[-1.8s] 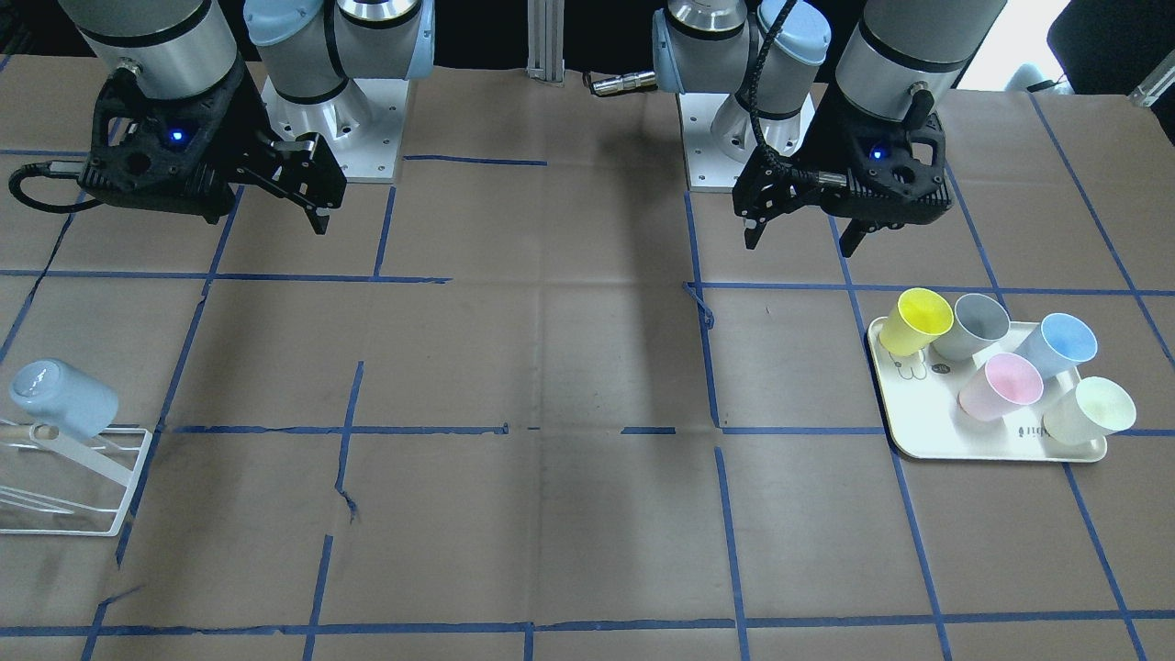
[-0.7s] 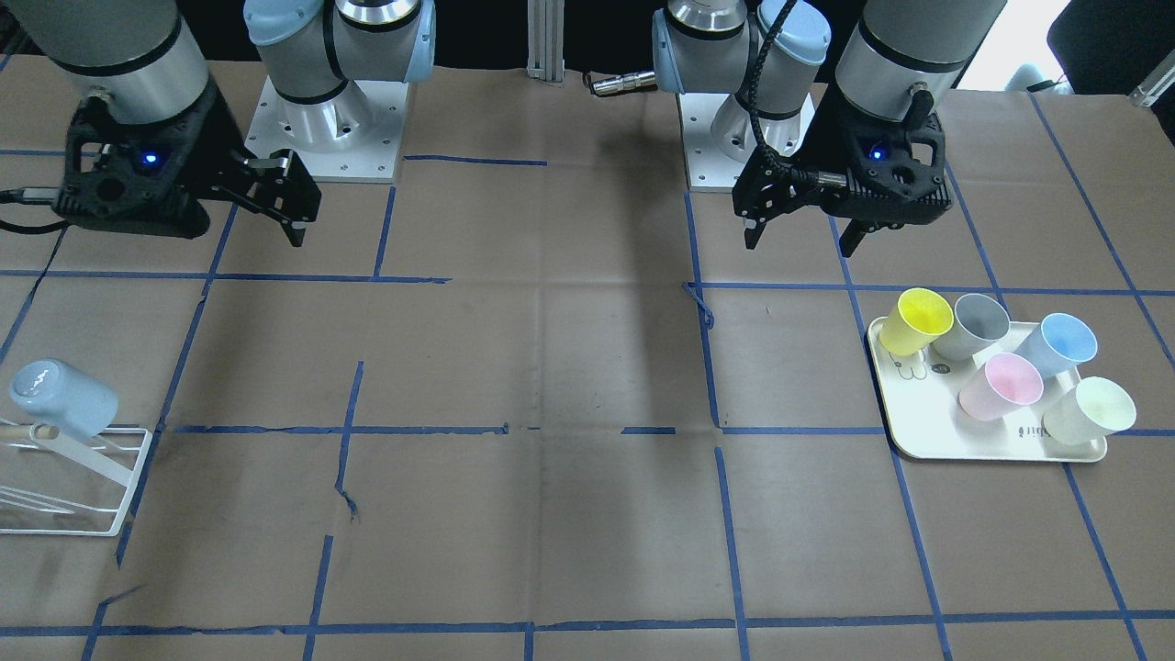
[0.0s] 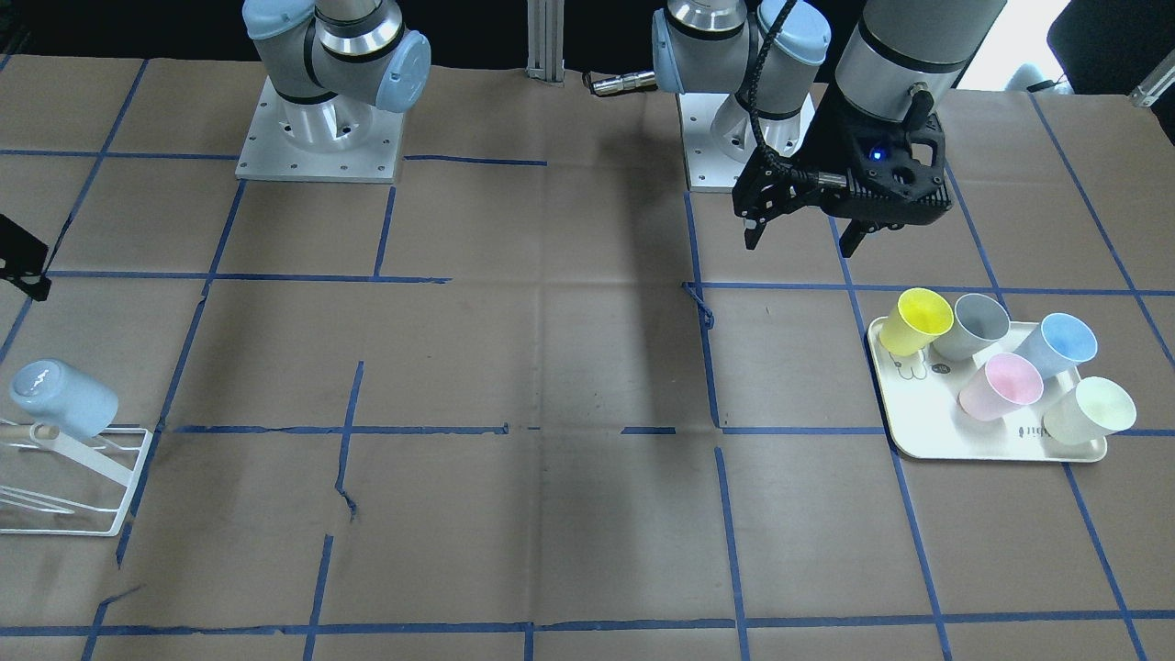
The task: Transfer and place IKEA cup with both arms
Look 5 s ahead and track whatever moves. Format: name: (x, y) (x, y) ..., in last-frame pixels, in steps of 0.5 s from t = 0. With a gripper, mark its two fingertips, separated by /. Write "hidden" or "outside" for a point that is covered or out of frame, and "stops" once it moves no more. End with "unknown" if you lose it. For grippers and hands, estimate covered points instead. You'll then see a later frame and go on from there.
light blue plastic cup: (64, 397) (64, 397) (64, 397) (64, 397) (64, 397) (64, 397) (52, 384) (29, 362) (6, 340) (151, 285) (297, 230)
robot's left gripper: (838, 251)/(752, 244) (838, 251)/(752, 244) (838, 251)/(752, 244) (838, 252)/(752, 244) (838, 252)/(752, 244) (838, 251)/(752, 244) (838, 252)/(752, 244) (837, 251)/(752, 244) (831, 229)/(749, 220) (801, 219)/(733, 200) (796, 224)/(751, 187)
robot's right gripper: (48, 291)/outside (6, 335)/outside (73, 361)/outside (105, 373)/(23, 378) (97, 389)/(14, 393) (94, 389)/(28, 392) (93, 383)/(33, 386) (56, 373)/outside (12, 320)/outside (91, 261)/(35, 278) (298, 202)/(272, 236)

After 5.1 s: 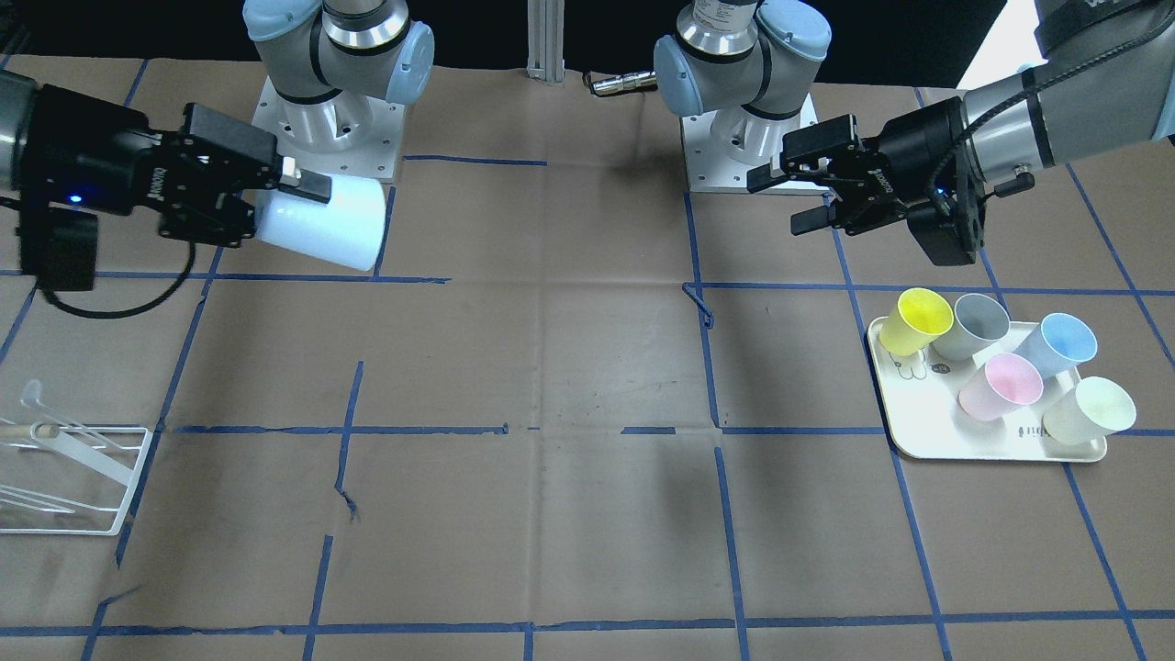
light blue plastic cup: (323, 220) (443, 195) (564, 170) (587, 163) (589, 161) (591, 160) (594, 160) (605, 165) (697, 222) (790, 279) (879, 342)
robot's left gripper: (786, 224)/(746, 185) (731, 230)/(713, 177) (712, 218)/(706, 154) (657, 179)/(657, 99) (622, 154)/(619, 94) (616, 138)/(615, 126) (618, 130)/(618, 128) (624, 129)/(624, 127) (664, 150)/(664, 148) (765, 251)/(763, 250) (873, 333)/(871, 333)
robot's right gripper: (340, 194)/(317, 230) (533, 164)/(524, 202) (580, 147)/(572, 185) (583, 139)/(576, 177) (584, 137)/(577, 176) (585, 137)/(578, 176) (572, 130)/(564, 182) (557, 136)/(550, 187) (445, 186)/(426, 230) (391, 258)/(333, 280) (351, 282)/(259, 285)

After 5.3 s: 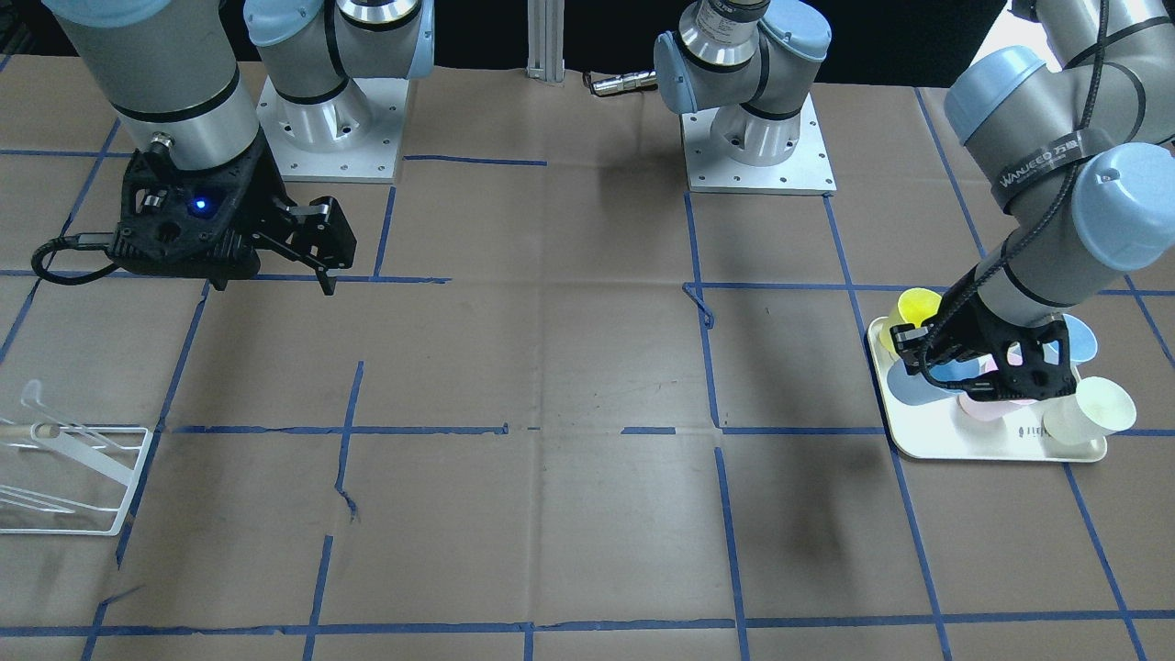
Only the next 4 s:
robot's left gripper: (909, 366)/(907, 366) (924, 391)/(922, 391) (916, 393)/(914, 393) (921, 394)/(912, 394) (962, 384)/(901, 388) (938, 339)/(859, 340) (848, 274)/(760, 268) (820, 258)/(732, 250) (823, 248)/(735, 241)
robot's right gripper: (327, 285)/(230, 281) (304, 283)/(203, 275) (301, 276)/(203, 269) (307, 265)/(208, 258) stops

